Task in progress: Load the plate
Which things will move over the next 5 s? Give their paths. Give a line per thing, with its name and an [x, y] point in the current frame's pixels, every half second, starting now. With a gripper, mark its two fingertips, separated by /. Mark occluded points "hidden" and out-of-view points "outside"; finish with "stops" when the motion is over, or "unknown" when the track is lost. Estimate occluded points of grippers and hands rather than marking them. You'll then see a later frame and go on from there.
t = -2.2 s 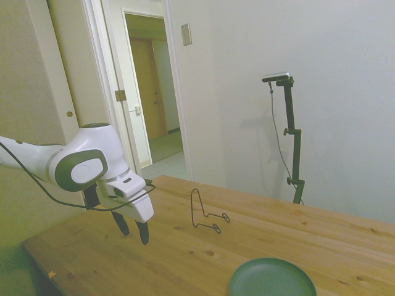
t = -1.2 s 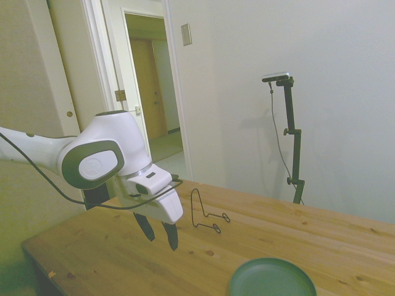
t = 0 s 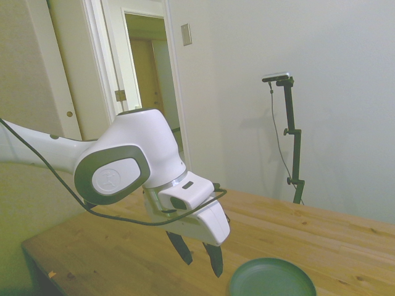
gripper: [217, 271]/[191, 260] [257, 278]/[226, 268] [271, 281]/[241, 273] [264, 279]/[235, 271] [259, 281]/[231, 273] [260, 282]/[233, 274] [255, 267]/[229, 261] [250, 273]/[224, 265] [247, 279]/[222, 271] [251, 283]/[225, 275] [251, 284]/[229, 277]

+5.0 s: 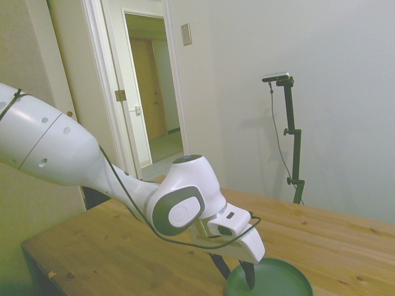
green plate: [269, 289] [274, 291] [278, 294] [281, 295] [281, 291] [273, 274] [262, 256] [251, 238] [242, 219] [234, 206] [227, 199]
gripper: [251, 284]/[229, 277] [246, 284]/[234, 280] [245, 281]/[244, 281] [245, 281]/[245, 281] [246, 271]/[246, 271] [242, 246]/[242, 246] [234, 221]/[234, 221] [226, 205]/[226, 205] [219, 188]/[219, 188] [215, 179]/[215, 179] [210, 174]/[210, 174]

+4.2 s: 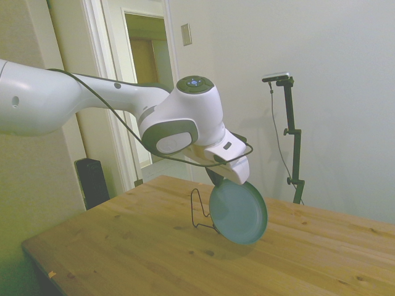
green plate: [238, 211] [231, 203] [224, 195] [217, 188] [212, 185] [210, 186] [208, 188] [206, 190] [206, 194] [206, 197] [207, 200]
gripper: [218, 184]/[218, 184] [213, 178]/[213, 178] [208, 170]/[208, 170] [201, 165]/[201, 165] [197, 162]/[197, 162] [193, 162]/[193, 162] [193, 163]/[193, 163] [192, 166]/[192, 166] [192, 169]/[192, 169] [192, 172]/[192, 172] [193, 174]/[193, 174]

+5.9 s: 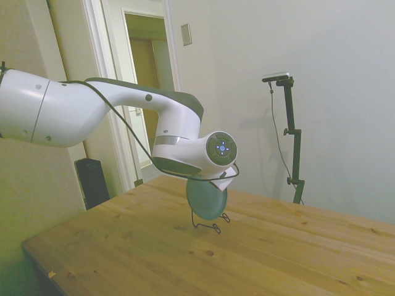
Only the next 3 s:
green plate: [207, 195] [206, 193] [205, 192] [204, 196] [204, 200] [205, 203] [205, 203]

